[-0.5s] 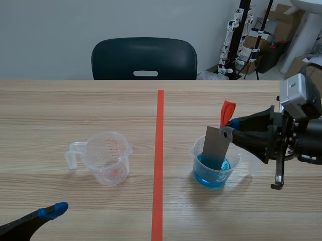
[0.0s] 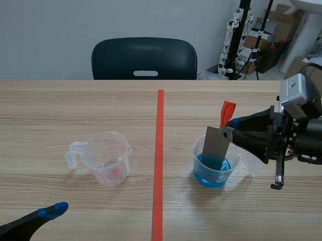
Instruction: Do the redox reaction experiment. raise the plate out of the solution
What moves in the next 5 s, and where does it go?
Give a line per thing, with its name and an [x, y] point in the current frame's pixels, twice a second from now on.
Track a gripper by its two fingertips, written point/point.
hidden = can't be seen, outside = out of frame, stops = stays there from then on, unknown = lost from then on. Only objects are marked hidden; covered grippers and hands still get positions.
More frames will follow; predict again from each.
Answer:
metal plate with red tab: [215, 148] [215, 146] [214, 144] [216, 141] [218, 134] [221, 127] [228, 109] [237, 98] [247, 86] stops
robot's left gripper: [66, 214]/outside [66, 214]/outside [66, 214]/outside [66, 214]/outside [23, 227]/outside outside [0, 134]/[0, 134] [89, 137]/[89, 137] [131, 117]/[131, 117] [160, 101]/[160, 101] [176, 121]/[176, 121]
robot's right gripper: [226, 126]/[226, 126] [226, 126]/[226, 125] [226, 122]/[227, 122] [231, 115]/[231, 114] [234, 108]/[234, 107] [235, 95]/[235, 94] [248, 67]/[248, 66] [260, 57]/[260, 56] [269, 42]/[269, 42] stops

